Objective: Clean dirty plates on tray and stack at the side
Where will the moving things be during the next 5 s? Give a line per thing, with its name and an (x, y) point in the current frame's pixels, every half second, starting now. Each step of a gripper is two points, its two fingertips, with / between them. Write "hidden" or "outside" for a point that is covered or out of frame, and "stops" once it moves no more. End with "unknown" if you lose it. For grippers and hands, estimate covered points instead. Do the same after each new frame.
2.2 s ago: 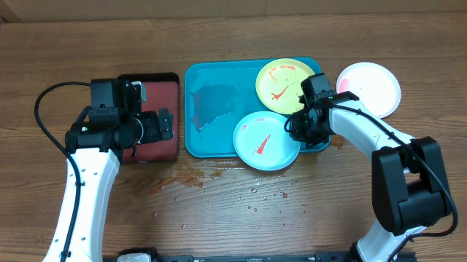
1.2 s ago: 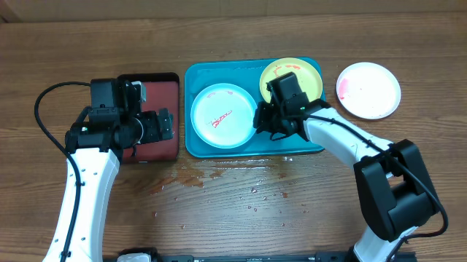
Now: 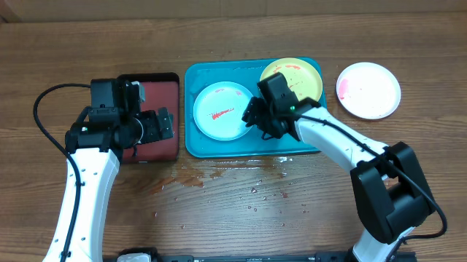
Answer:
robot's left gripper: (134, 130)/(170, 122) (128, 124)/(164, 117) (137, 122)/(169, 117) (143, 121)/(171, 116) (150, 121)/(167, 118) (159, 120)/(159, 120) (157, 124)/(158, 123) (150, 113)/(151, 112) (154, 118)/(155, 117) (157, 116)/(158, 116) (173, 88)/(174, 88)
robot's right gripper: (246, 113)/(266, 123) (248, 90)/(282, 92) (255, 101)/(290, 97) (255, 101)/(291, 97) (255, 102)/(291, 98) (256, 103)/(292, 99) (255, 103)/(292, 98) (255, 103)/(292, 98) (255, 101)/(291, 97) (255, 102)/(291, 97) (250, 110)/(280, 108)

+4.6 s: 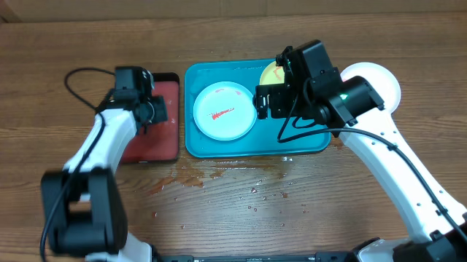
pink sponge: hidden (198, 98) hidden hidden hidden (226, 113) (218, 120) hidden (218, 114) hidden hidden
robot's left gripper: (155, 110)/(156, 109) (184, 89)/(185, 89) (212, 104)/(213, 104) (224, 113)/(225, 113) (225, 106)/(226, 106) (223, 111)/(224, 111) (211, 119)/(212, 119) (202, 109)/(203, 109) (217, 102)/(218, 102) (218, 116)/(219, 116) (202, 113)/(203, 113)
robot's right gripper: (255, 102)/(291, 98) (250, 112)/(277, 112) (246, 113)/(263, 114) (251, 114)/(255, 114) stops

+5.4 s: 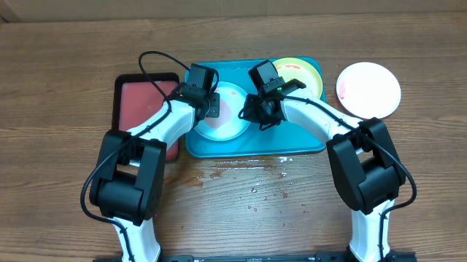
light blue plate: (221, 111) (221, 112) (222, 113) (221, 118) (219, 122) (217, 122) (218, 123) (222, 121) (224, 115) (222, 113) (221, 113)
pink sponge: hidden hidden (228, 100) (222, 110) (214, 114) (205, 112) (203, 115) (212, 118) (220, 114) (215, 109) (205, 107)
robot's left gripper: (206, 103)/(207, 103) (217, 92)/(218, 92) (228, 95)/(229, 95) (227, 108)/(228, 108) (212, 114)/(213, 114) (197, 108)/(198, 108) (201, 118)/(202, 118) (212, 121)/(213, 121) (221, 110)/(222, 110) (214, 102)/(215, 102) (203, 107)/(204, 107)

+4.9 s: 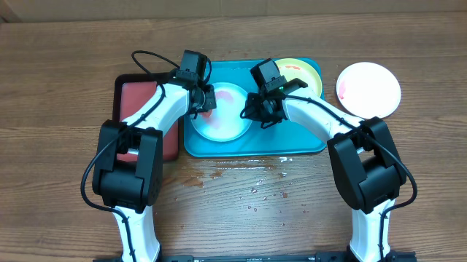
light blue plate: (221, 112) (221, 114) (221, 114) (222, 114) (225, 116) (230, 117) (231, 118) (232, 119) (230, 118) (239, 100) (239, 72)
pink sponge: (206, 106) (204, 109) hidden (156, 122) (161, 132) (165, 130) stops
robot's left gripper: (203, 105)/(204, 105) (200, 93)/(201, 93) (144, 98)/(145, 97) (142, 123)/(169, 118) (140, 107)/(173, 100) (128, 102)/(165, 95) (127, 108)/(166, 101) stops
robot's right gripper: (255, 114)/(255, 114) (255, 114)/(255, 114) (255, 115)/(255, 115) (255, 115)/(255, 115) (259, 119)/(260, 119) (264, 121)/(264, 121) (263, 124)/(270, 125) (259, 122)/(272, 123) (263, 120)/(263, 120) (274, 96)/(274, 96) (291, 58)/(291, 58)

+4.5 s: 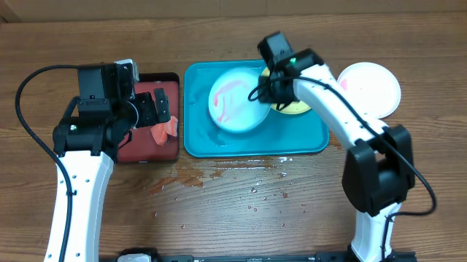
light blue plate: (239, 100) (239, 72) (238, 43) (235, 38) (233, 37) (232, 49) (232, 57) (240, 76) (285, 67) (371, 66) (381, 77)
robot's right gripper: (274, 96)/(274, 96) (291, 58)/(291, 58) (272, 50)/(272, 50) (263, 46)/(263, 46) (260, 47)/(260, 47) (259, 56)/(259, 56) (257, 59)/(257, 59) (266, 69)/(266, 69) (318, 69)/(318, 69) (419, 82)/(420, 82) (412, 103)/(413, 103)

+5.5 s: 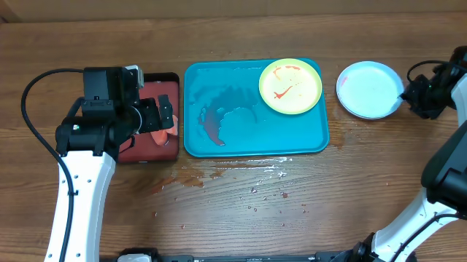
yellow plate: (290, 86) (290, 86) (290, 86) (290, 86) (290, 86) (290, 86) (281, 91) (266, 100) (254, 107) stops
robot's left gripper: (133, 115)/(171, 108) (133, 117)/(171, 110) (137, 116)/(175, 111) (137, 116)/(175, 110) (137, 116)/(175, 110) (137, 116)/(175, 110) (137, 116)/(175, 110) (137, 117)/(175, 111) (131, 120)/(170, 114) (135, 130)/(172, 125) (120, 120)/(158, 121)
robot's right gripper: (401, 98)/(412, 107) (380, 89)/(393, 103) (290, 80)/(320, 88) (288, 87)/(317, 104) (296, 92)/(319, 113) (298, 104)/(311, 116) (303, 111)/(303, 111) (287, 120)/(287, 120) (282, 123)/(292, 125) (275, 89)/(310, 96) (283, 87)/(322, 92)

